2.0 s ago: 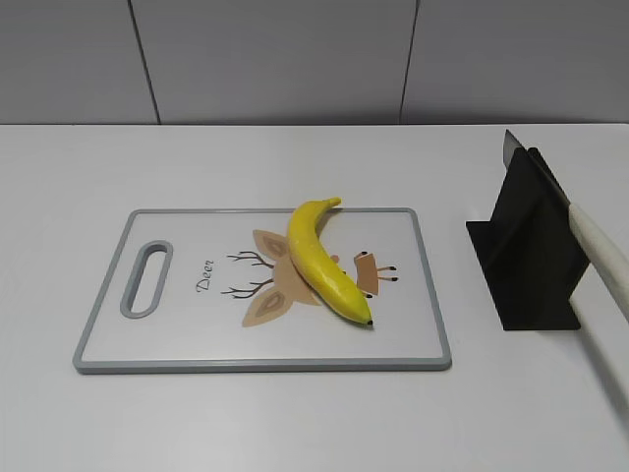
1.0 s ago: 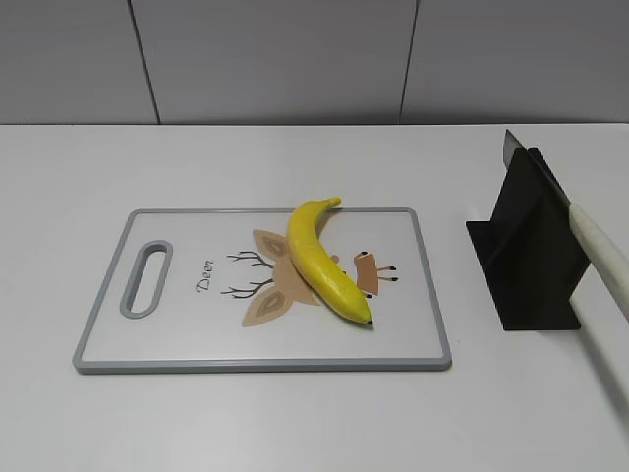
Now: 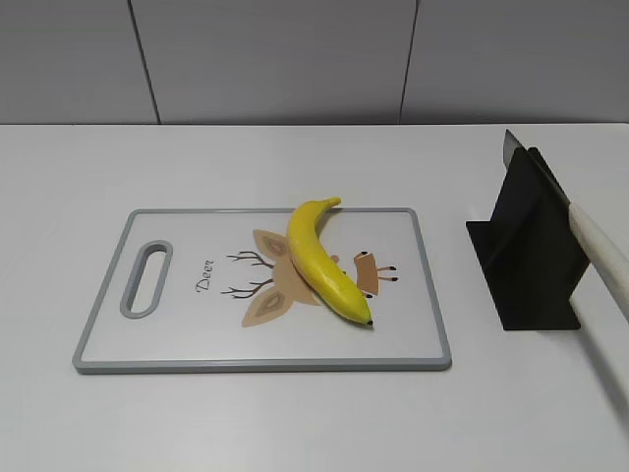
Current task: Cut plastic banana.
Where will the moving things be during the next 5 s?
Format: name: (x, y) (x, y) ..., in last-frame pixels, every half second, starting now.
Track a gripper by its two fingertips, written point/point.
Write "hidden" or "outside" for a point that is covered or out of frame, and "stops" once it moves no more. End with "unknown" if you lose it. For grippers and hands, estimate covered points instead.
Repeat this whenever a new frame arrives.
white-handled knife: (570, 213) (570, 213) (570, 213) (570, 213) (570, 213) (570, 212) (570, 181) (541, 129) (494, 119) (430, 128) (368, 136)
robot's left gripper: outside outside outside outside outside outside outside outside outside (111, 43)/(118, 95) (237, 110)/(230, 156)
robot's right gripper: outside outside outside (606, 280)/outside (580, 296)/(626, 287) (598, 296)/(620, 292) (613, 244)/outside (615, 171)/outside (574, 166)/(584, 154) (504, 188)/(503, 174) (445, 156)/(444, 142)

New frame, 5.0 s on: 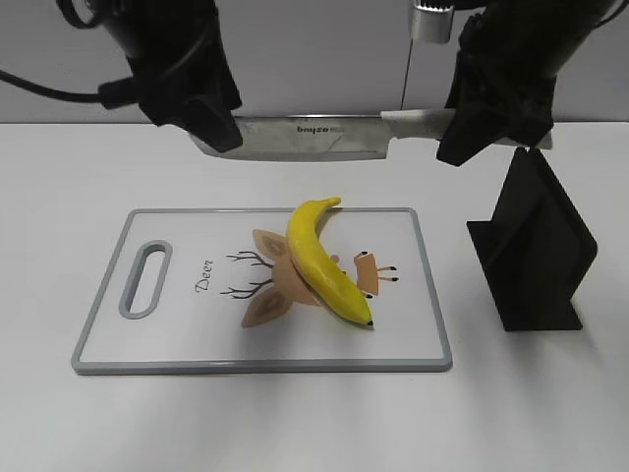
white-handled knife: (368, 136) (352, 140) (349, 184) (344, 215) (346, 192) (393, 157) (476, 155) (560, 154) (576, 174) (576, 190) (569, 202)
robot's left gripper: (237, 110)/(230, 156) (232, 144)/(232, 144) (243, 195)/(243, 195) (253, 233)/(253, 233) (252, 203)/(252, 204) (236, 79)/(239, 98) outside/(169, 33) outside/(11, 78) outside outside outside
robot's right gripper: (445, 156)/(444, 142) (428, 162)/(427, 149) (418, 205)/(417, 193) (411, 249)/(410, 238) (415, 221)/(415, 210) (436, 146)/(436, 133) (496, 133)/(507, 122) outside (617, 240)/outside (605, 256)/(626, 256) (594, 268)/(615, 267)

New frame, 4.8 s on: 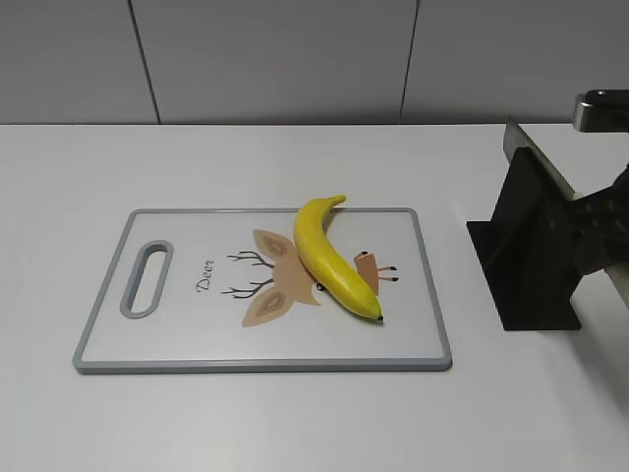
robot's right gripper: (595, 267)/(616, 267) (591, 254)/(612, 254) (571, 228)/(614, 227) outside outside outside outside stops

